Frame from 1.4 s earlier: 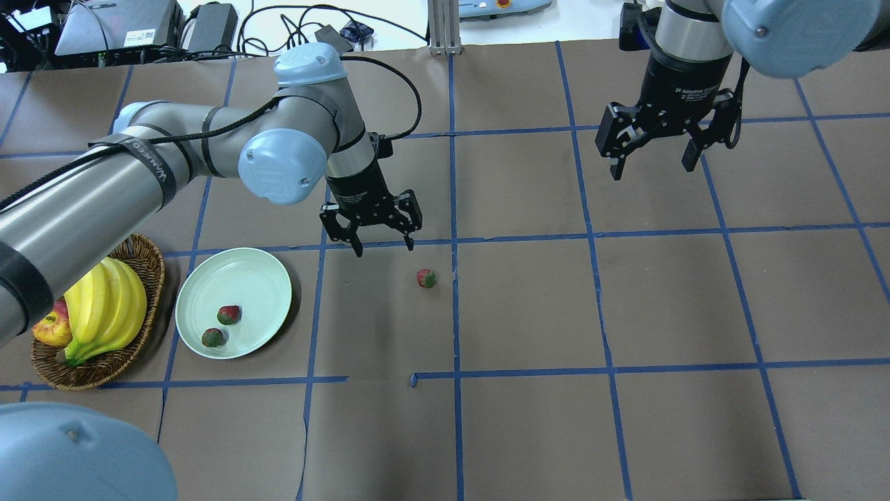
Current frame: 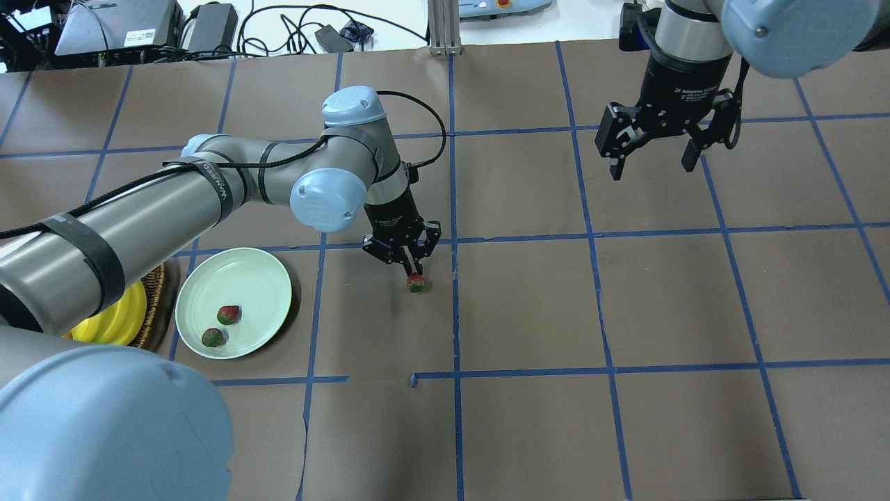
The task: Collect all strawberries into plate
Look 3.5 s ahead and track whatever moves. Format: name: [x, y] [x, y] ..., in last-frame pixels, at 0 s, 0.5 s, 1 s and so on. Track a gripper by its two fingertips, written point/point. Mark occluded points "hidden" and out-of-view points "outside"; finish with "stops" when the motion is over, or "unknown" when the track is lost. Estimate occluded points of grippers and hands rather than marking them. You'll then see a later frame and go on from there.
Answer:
red strawberry: [416, 283] [374, 269] [295, 271] [261, 284] [254, 317] [253, 321] [263, 320] [263, 320]
robot's left gripper: [411, 273]/[419, 271] [376, 256]/[384, 256] [283, 262]/[289, 262] [239, 277]/[244, 278] [226, 253]/[262, 261] [201, 184]/[256, 192] [191, 173]/[256, 172] [214, 195]/[283, 194]

